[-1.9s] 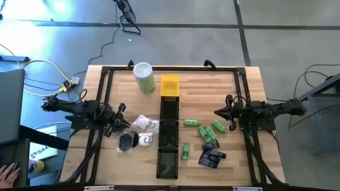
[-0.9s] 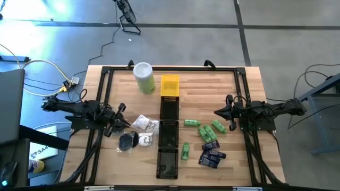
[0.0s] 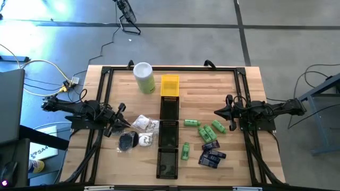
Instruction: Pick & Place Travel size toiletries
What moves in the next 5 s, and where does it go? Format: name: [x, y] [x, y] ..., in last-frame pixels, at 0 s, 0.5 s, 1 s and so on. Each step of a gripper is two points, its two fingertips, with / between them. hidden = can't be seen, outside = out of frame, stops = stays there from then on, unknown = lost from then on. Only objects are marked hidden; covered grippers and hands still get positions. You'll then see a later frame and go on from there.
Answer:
robot's left gripper: [131, 127]/[130, 128] [131, 127]/[130, 128] [131, 127]/[130, 128] [131, 127]/[130, 128] [131, 127]/[130, 128] [131, 127]/[130, 128] [131, 127]/[130, 128] [131, 127]/[130, 128] [131, 127]/[130, 128] [134, 120]/[134, 121] [134, 116]/[134, 117]

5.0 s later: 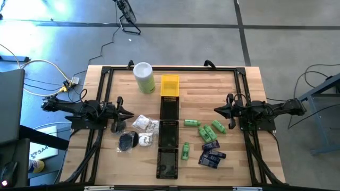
robot's right gripper: [214, 109]/[214, 109] [213, 107]/[213, 107] [213, 106]/[213, 106] [214, 105]/[214, 105] [209, 107]/[209, 107] [211, 112]/[211, 112] [218, 121]/[218, 121] [220, 123]/[220, 123] [219, 126]/[222, 123] [216, 126]/[222, 120] [217, 128]/[223, 122]

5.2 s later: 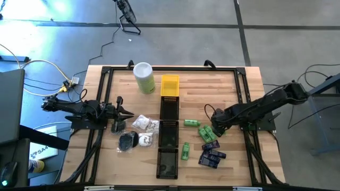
small green bottle: [219, 127] [219, 127] [219, 127] [219, 127] [219, 127] [219, 127] [218, 125] [216, 122] [215, 119] [203, 111] [197, 99]
robot's right gripper: [218, 130]/[223, 123] [216, 132]/[221, 125] [216, 131]/[220, 126] [217, 131]/[220, 126] [217, 130]/[220, 125] [217, 130]/[220, 126] [217, 130]/[220, 126] [218, 129]/[220, 125] [212, 122]/[215, 118] [200, 113]/[201, 109] [195, 101]/[197, 96]

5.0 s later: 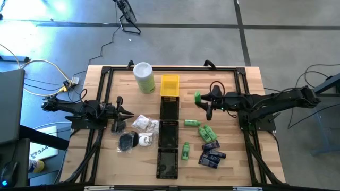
small green bottle: [198, 99] [193, 97] [185, 93] [177, 89] [168, 85] [171, 84] [173, 84] [171, 87] [170, 88] stops
robot's right gripper: [195, 102]/[197, 97] [190, 100]/[192, 96] [182, 90]/[185, 87] [174, 88]/[177, 84] [166, 87]/[169, 83] [169, 87]/[172, 84] [170, 87]/[173, 83] [168, 89]/[171, 86] [168, 90]/[172, 86] [166, 84]/[169, 80] [165, 88]/[166, 86]

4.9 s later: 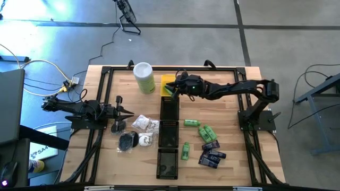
robot's right gripper: [165, 87]/[166, 85] [163, 93]/[163, 92] [162, 95]/[162, 94] [163, 101]/[163, 100] [181, 98]/[182, 97] [193, 103]/[193, 102] [191, 100]/[191, 100] [195, 100]/[195, 100] [199, 101]/[199, 101] [201, 101]/[201, 101] [206, 99]/[206, 99]

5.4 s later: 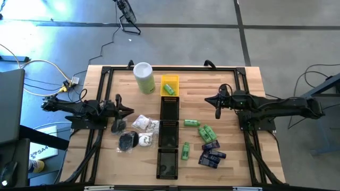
robot's left gripper: [135, 111]/[135, 113] [136, 111]/[136, 112] [139, 112]/[139, 113] [141, 116]/[141, 117] [141, 124]/[141, 125] [140, 125]/[140, 126] [136, 122]/[137, 125] [135, 119]/[138, 126] [133, 117]/[137, 124] [134, 119]/[137, 125] [133, 120]/[137, 126]

